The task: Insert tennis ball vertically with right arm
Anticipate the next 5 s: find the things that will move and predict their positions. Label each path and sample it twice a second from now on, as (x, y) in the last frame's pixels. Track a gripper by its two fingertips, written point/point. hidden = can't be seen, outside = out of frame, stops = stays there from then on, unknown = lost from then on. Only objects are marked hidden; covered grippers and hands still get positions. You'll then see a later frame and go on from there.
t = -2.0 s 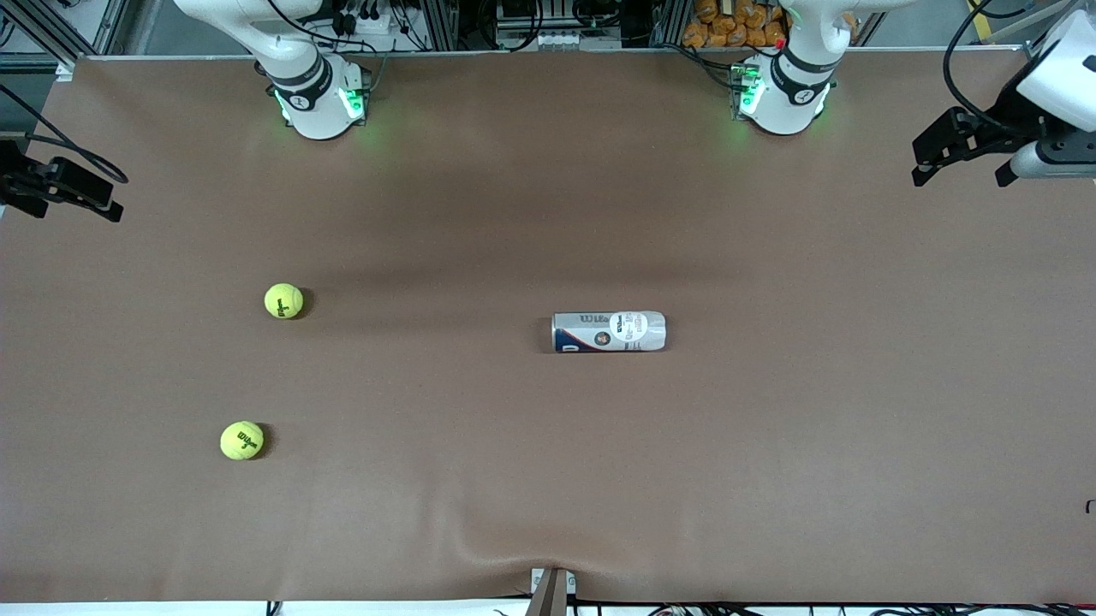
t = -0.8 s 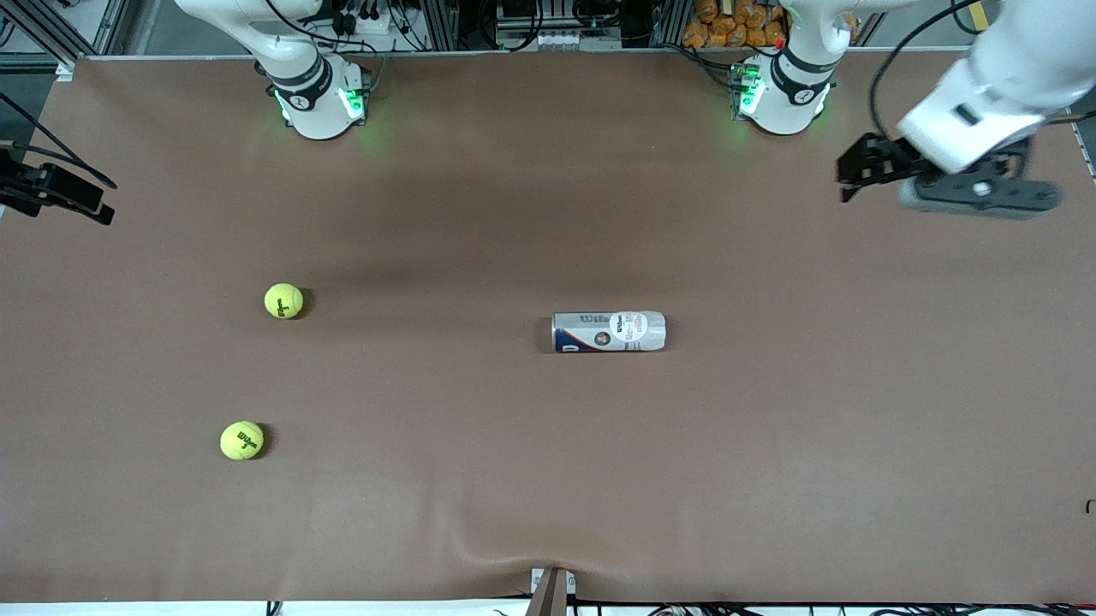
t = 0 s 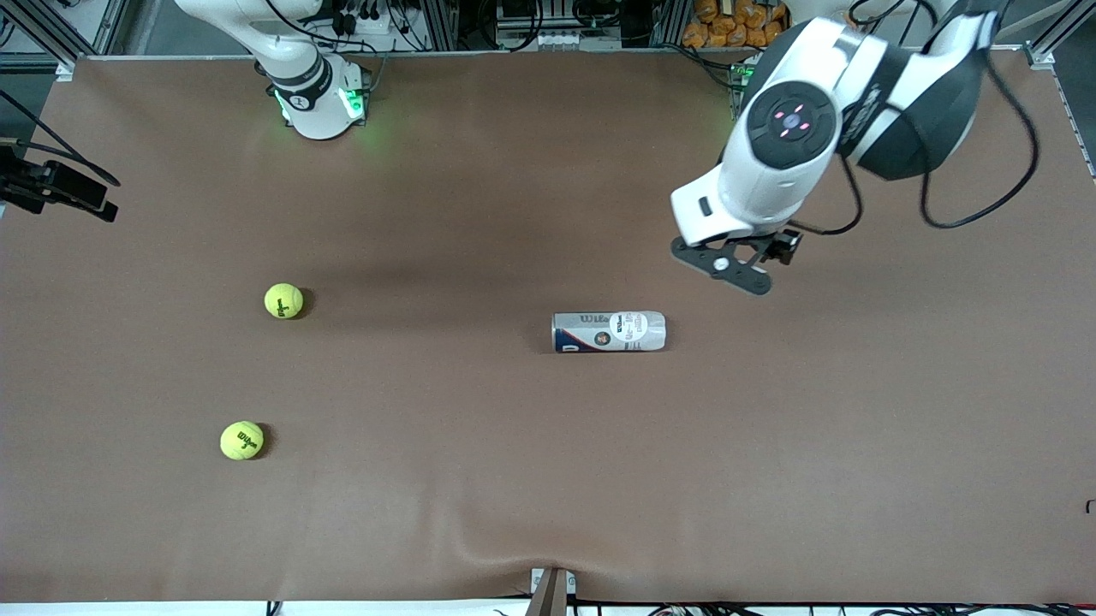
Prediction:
robot's left gripper: (705, 230)/(762, 255) (672, 221)/(714, 258) (664, 239)/(698, 276) (654, 248)/(679, 285) (643, 257)/(660, 296) (646, 278)/(654, 320) (649, 294)/(653, 336) (646, 301)/(650, 343) stops
robot's right gripper: (46, 208)/(113, 215) (52, 208)/(119, 214) (56, 208)/(124, 214) (58, 208)/(125, 214) (58, 208)/(126, 214) (61, 208)/(129, 214) (63, 207)/(130, 213) stops

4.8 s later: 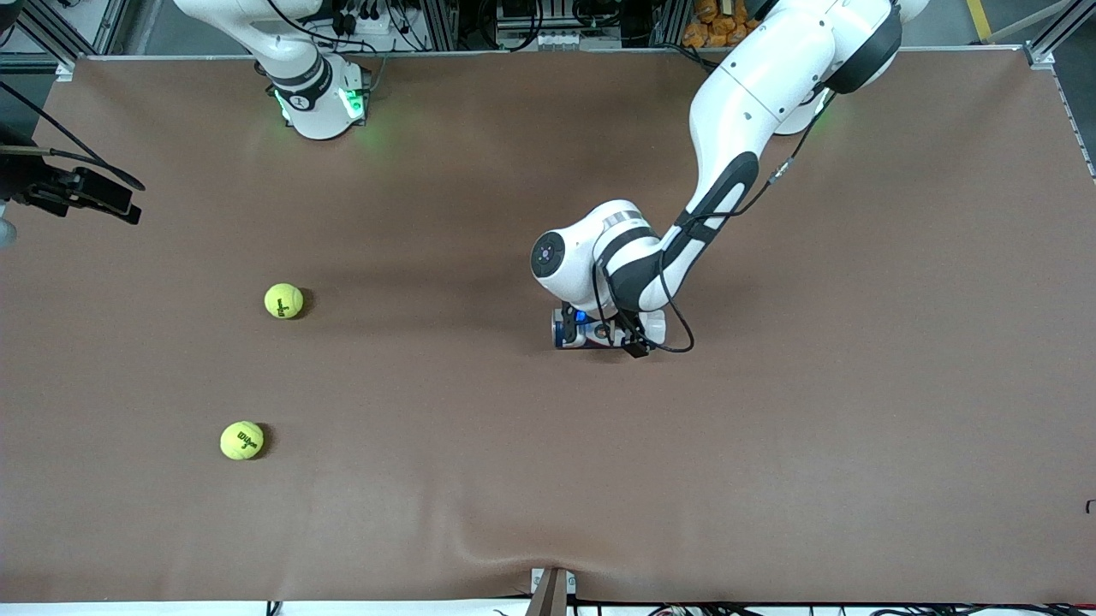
white and blue tennis ball can: (608, 329) (608, 330) (607, 330) (571, 327) (512, 328) (494, 340) (504, 356) (514, 373) (529, 368) stops
robot's left gripper: (644, 306)/(650, 346) (645, 307)/(651, 348) (646, 312)/(651, 346) (622, 316)/(626, 349) (544, 318)/(553, 349) (488, 335)/(508, 365) (492, 366)/(516, 398) (506, 376)/(530, 408) (514, 372)/(536, 404) (518, 364)/(538, 395) (521, 362)/(541, 393)
robot's right gripper: (70, 210)/(137, 217) (70, 211)/(136, 217) (67, 216)/(134, 222) (73, 227)/(139, 234) (87, 236)/(151, 243) (110, 241)/(171, 247) (121, 247)/(180, 253) (147, 260)/(202, 266) (182, 269)/(233, 275) (211, 283)/(258, 289) (225, 296)/(269, 302)

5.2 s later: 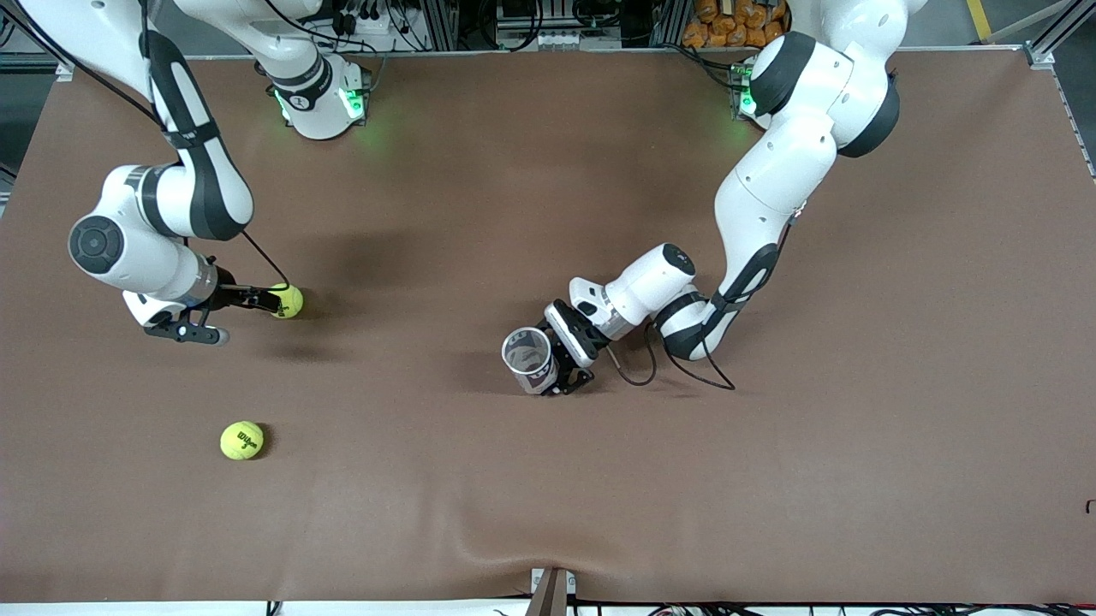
yellow tennis ball: (284, 301) (284, 301) (284, 301) (280, 303) (274, 311) (269, 320) (369, 338) (459, 351) (506, 347) (534, 348) (545, 359)
robot's right gripper: (229, 301)/(273, 307) (246, 302)/(288, 308) (259, 294)/(300, 302) (268, 296)/(297, 302) (241, 303)/(272, 308) (254, 315)/(289, 321) (370, 326)/(401, 342) (459, 341)/(484, 364) (512, 329)/(536, 354) (527, 332)/(550, 357) (527, 322)/(561, 356)

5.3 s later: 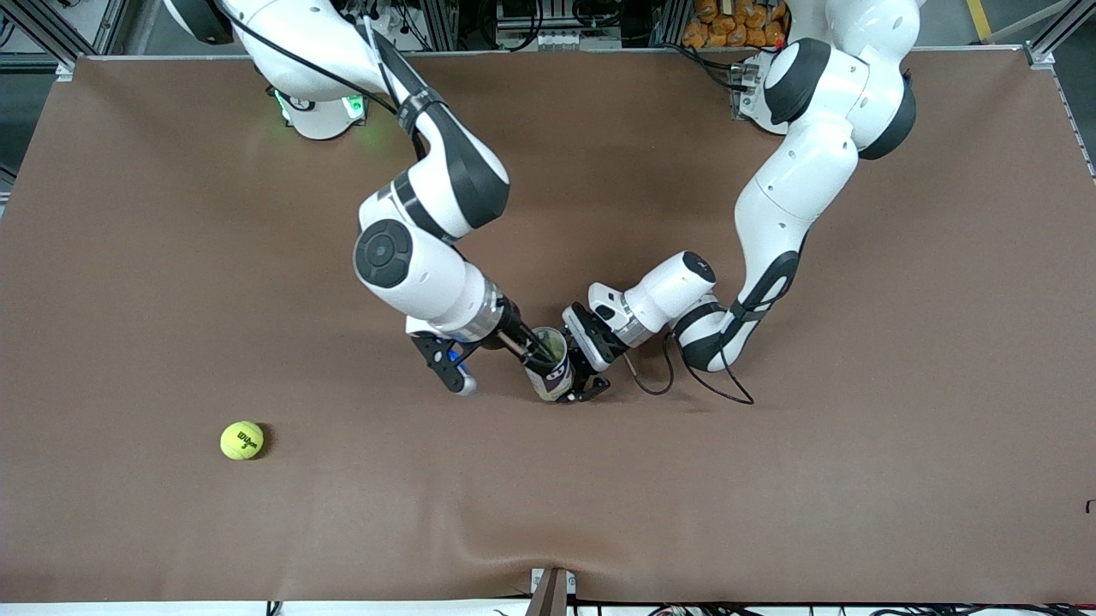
yellow tennis ball: (241, 440) (241, 440) (241, 440) (241, 440) (241, 440) (241, 440) (240, 441) (255, 439) (324, 422) (420, 379) (518, 333)
robot's right gripper: (518, 328)/(552, 364) (419, 357)/(454, 391) (272, 425)/(311, 451) (215, 469)/(260, 486) (196, 453)/(242, 468) (210, 443)/(255, 457) (219, 438)/(257, 452) (223, 446)/(253, 458) (300, 423)/(329, 438) (457, 365)/(485, 387) (527, 316)/(555, 338)

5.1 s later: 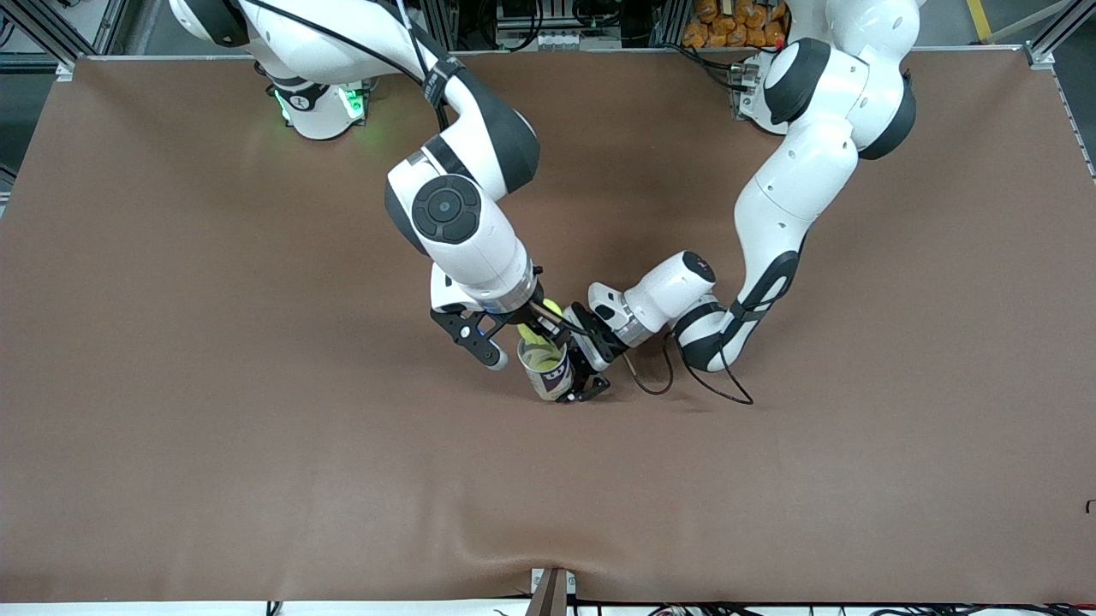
yellow tennis ball: (541, 322) (541, 343) (541, 351) (543, 359) (545, 363) (545, 363) (547, 364) stops
robot's left gripper: (538, 368)/(555, 400) (538, 368)/(555, 400) (537, 368)/(555, 400) (537, 367)/(556, 400) (538, 368)/(556, 400) (538, 367)/(557, 400) (539, 366)/(558, 401) (542, 364)/(564, 403) (574, 365)/(597, 404) (636, 372)/(664, 409) (649, 393)/(684, 425)
robot's right gripper: (527, 317)/(556, 339) (529, 337)/(556, 359) (524, 335)/(560, 365) (513, 333)/(552, 365) (400, 358)/(444, 389) (262, 389)/(305, 417) (231, 389)/(277, 412) (229, 351)/(278, 369) (193, 314)/(247, 321) (166, 259)/(227, 259) (115, 211)/(182, 211)

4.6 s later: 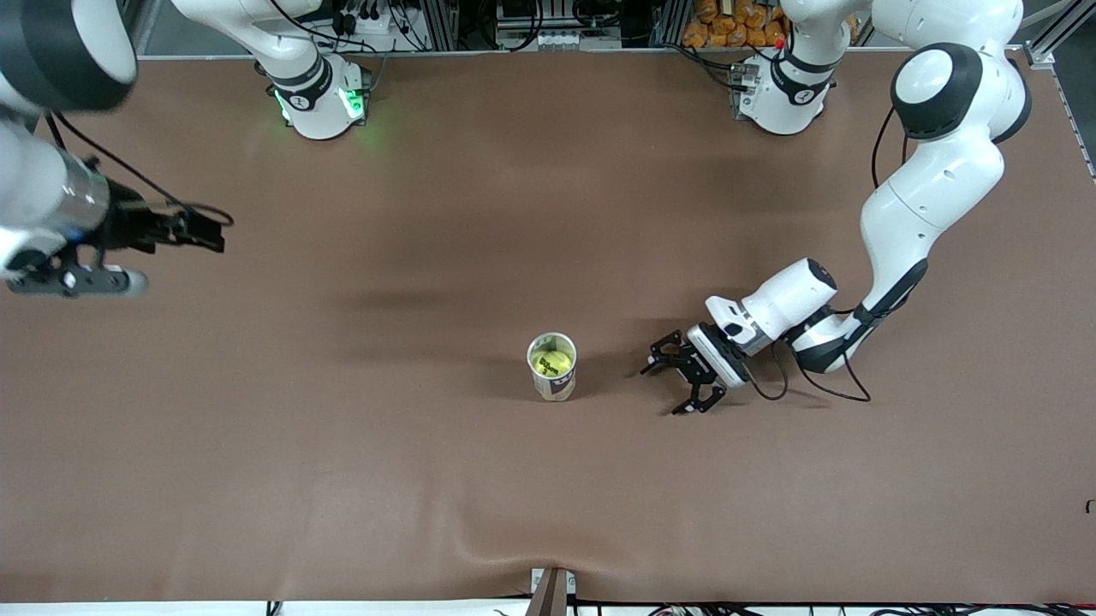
robot's left gripper: (641, 375)/(670, 411) (652, 400)/(689, 430) (658, 447)/(701, 463) (672, 465)/(718, 468) (690, 440)/(741, 437) (706, 373)/(761, 373) (717, 367)/(772, 366) (749, 362)/(808, 361) (792, 332)/(849, 330) (868, 303)/(931, 298) (908, 239)/(975, 228)
robot's right gripper: (158, 249)/(221, 248) (104, 210)/(171, 210) (68, 207)/(136, 207) (53, 197)/(124, 197) (49, 197)/(121, 197) (59, 197)/(131, 196) (58, 196)/(130, 195) (47, 196)/(120, 196) (52, 197)/(125, 197) (60, 198)/(133, 197) (61, 198)/(134, 196)

